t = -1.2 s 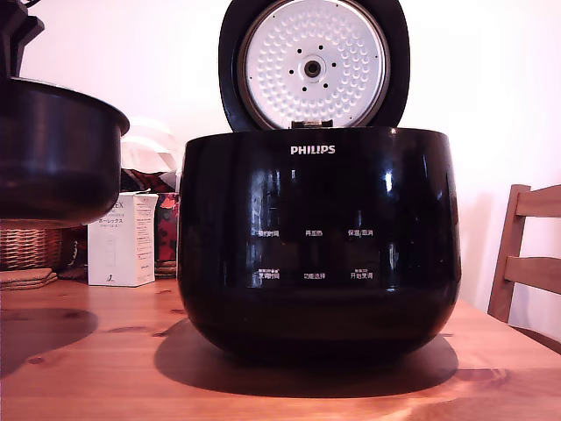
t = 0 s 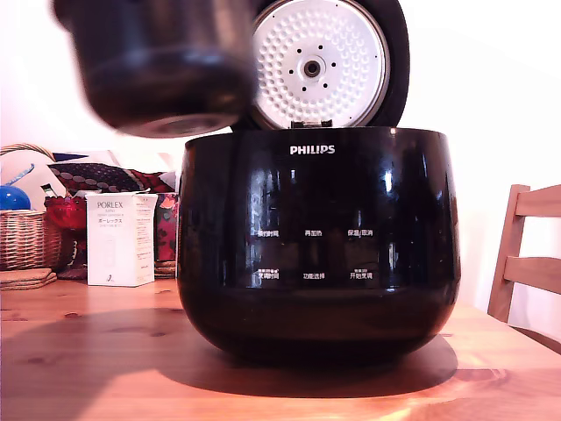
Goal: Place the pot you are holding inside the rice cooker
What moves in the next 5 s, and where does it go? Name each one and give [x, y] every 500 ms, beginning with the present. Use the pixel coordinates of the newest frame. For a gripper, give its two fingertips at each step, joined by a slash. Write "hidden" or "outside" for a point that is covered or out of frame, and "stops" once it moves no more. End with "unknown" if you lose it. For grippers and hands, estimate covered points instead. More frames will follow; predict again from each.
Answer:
black inner pot: [160, 54] [213, 68] [266, 81] [300, 99] [306, 126] [310, 151] [311, 161] [313, 170] [314, 189] stops
black robot gripper: outside outside outside [268, 65]/[275, 61] [271, 101]/[278, 97] [271, 122]/[280, 118] [271, 129]/[282, 125] [270, 135]/[283, 132] [257, 138]/[268, 133] [264, 81]/[271, 79] [231, 33]/[238, 32]

